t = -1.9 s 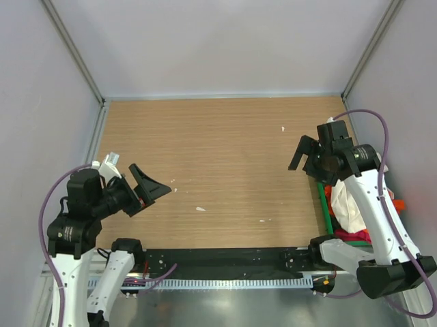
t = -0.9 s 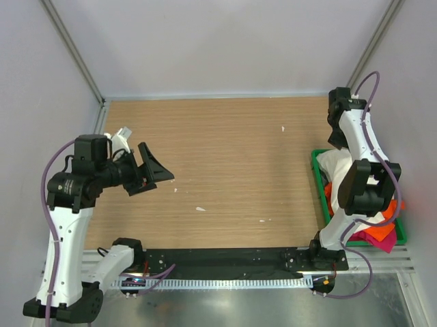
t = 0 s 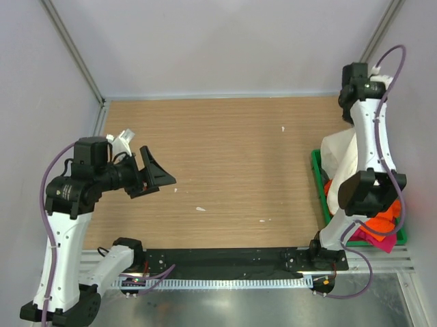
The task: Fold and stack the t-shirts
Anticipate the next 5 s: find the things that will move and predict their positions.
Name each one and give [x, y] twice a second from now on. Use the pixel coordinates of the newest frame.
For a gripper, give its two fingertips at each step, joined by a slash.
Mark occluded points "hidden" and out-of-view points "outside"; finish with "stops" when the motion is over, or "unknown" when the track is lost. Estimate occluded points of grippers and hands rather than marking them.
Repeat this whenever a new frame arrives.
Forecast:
cream white t-shirt: [348, 170] [306, 166] [264, 175] [244, 186] [242, 187] [239, 187] [207, 163] [208, 158] [196, 148] [199, 159] [203, 167]
robot's left gripper: [160, 188]/[175, 179] [164, 187]/[177, 177] [160, 183]/[176, 169] [185, 199]/[203, 192] [185, 187]/[201, 182] [188, 182]/[188, 182] [136, 142]/[136, 142] [120, 119]/[120, 119] [110, 112]/[110, 112] [86, 115]/[86, 115] [148, 106]/[165, 103]
robot's right gripper: [362, 127]/[362, 127] [393, 68]/[393, 68] [244, 144]/[258, 153] [256, 196]/[270, 199] [238, 217]/[252, 221] [242, 208]/[242, 208] [292, 140]/[292, 140] [279, 111]/[279, 111] [272, 102]/[272, 102] [284, 108]/[284, 108] [267, 121]/[279, 126]

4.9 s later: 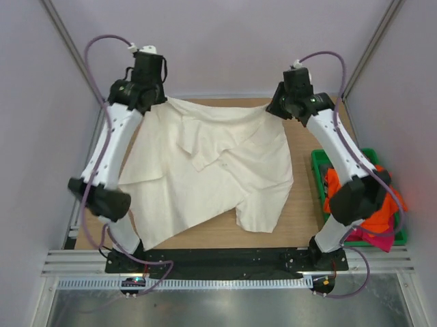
cream white t-shirt: [202, 166] [207, 168] [211, 169] [214, 170] [214, 170] [214, 170] [214, 170] [214, 170] [214, 170] [208, 167] [207, 154]
robot's left gripper: [150, 97]/[157, 96] [161, 162]/[176, 160] [156, 194]/[165, 190] [137, 180]/[148, 174] [156, 191]/[168, 186] [160, 192]/[171, 188] [162, 191]/[173, 187] [162, 192]/[172, 188] [161, 192]/[171, 188] [152, 196]/[159, 189] [162, 178]/[169, 173]
robot's right gripper: [267, 110]/[272, 111] [265, 154]/[282, 157] [267, 194]/[275, 195] [275, 192]/[288, 195] [286, 215]/[288, 216] [272, 209]/[276, 211] [282, 221]/[284, 223] [276, 225]/[281, 228] [275, 222]/[275, 222] [285, 178]/[285, 178] [282, 138]/[282, 138]

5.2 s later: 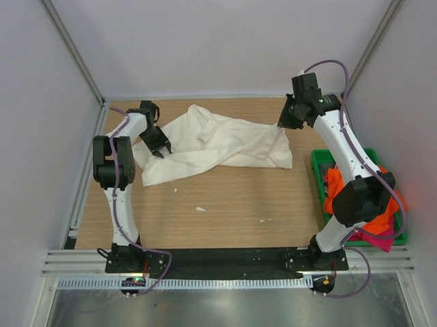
cream white t-shirt: [209, 144] [208, 141] [209, 140] [209, 140] [211, 138] [230, 115] [246, 114] [241, 140] [234, 140] [228, 153] [223, 170]
robot's left gripper: [164, 157]/[170, 153] [146, 179]/[151, 175] [142, 184]/[149, 177] [146, 182]/[149, 179] [143, 168]/[143, 168] [115, 88]/[115, 88] [79, 49]/[79, 49] [67, 42]/[67, 42] outside outside [129, 92]/[129, 92]
robot's right gripper: [280, 125]/[280, 125] [280, 137]/[280, 137] [280, 141]/[280, 141] [279, 141]/[279, 141] [284, 129]/[284, 129] [318, 71]/[318, 71] [406, 49]/[406, 49] [369, 15]/[369, 15] outside [420, 3]/[420, 3] [287, 63]/[287, 63]

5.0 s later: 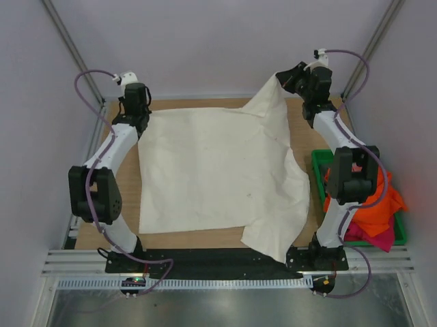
cream white t-shirt: [223, 172] [220, 157] [220, 157] [220, 157] [220, 159] [220, 160] [220, 159] [220, 157] stops
robot's left gripper: [136, 107]/[136, 107] [139, 119]/[139, 119] [139, 120]/[139, 120] [137, 123]/[137, 123] [138, 127]/[138, 127] [137, 133]/[137, 133] [135, 126]/[135, 126] [134, 103]/[134, 103] [140, 114]/[140, 114] stops
robot's right gripper: [279, 75]/[279, 75] [267, 88]/[267, 88] [271, 94]/[271, 94] [275, 101]/[275, 101] [282, 110]/[282, 110] [281, 124]/[281, 124] [278, 107]/[278, 107] [273, 87]/[273, 87] [265, 84]/[265, 84] stops

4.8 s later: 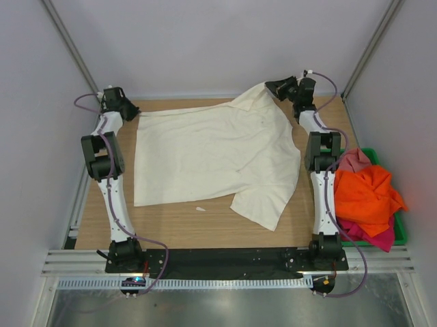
cream white t-shirt: [220, 154] [220, 156] [220, 160] [220, 162] stops
robot's left gripper: [140, 112]/[140, 112] [140, 116]/[140, 116] [136, 127]/[136, 127] [138, 135]/[138, 135] [137, 141]/[137, 141] [137, 144]/[137, 144] [138, 147]/[138, 147] [137, 149]/[137, 149] stops
robot's right gripper: [265, 84]/[265, 84] [272, 86]/[272, 86] [273, 120]/[273, 120] [277, 119]/[277, 119] [279, 127]/[279, 127] [281, 130]/[281, 130] [281, 132]/[281, 132] [282, 136]/[282, 136] [282, 144]/[282, 144] stops

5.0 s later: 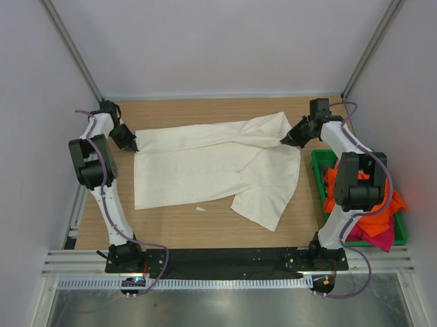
robot's left gripper: [138, 151]/[138, 151] [134, 158]/[142, 152] [144, 142]/[148, 139] [145, 143]/[149, 141] [143, 145]/[146, 143] [145, 149]/[153, 144] [195, 157]/[199, 155] [190, 166]/[194, 165] [190, 165]/[194, 164] [187, 169]/[191, 167] [184, 169]/[188, 168]
robot's right gripper: [283, 142]/[283, 142] [277, 135]/[285, 142] [276, 113]/[281, 117] [274, 115]/[278, 118] [280, 116]/[280, 116] [283, 119]/[295, 127] [258, 158]/[268, 163] [260, 157]/[265, 160] [255, 144]/[262, 147] [246, 115]/[255, 121] [247, 125]/[255, 130]

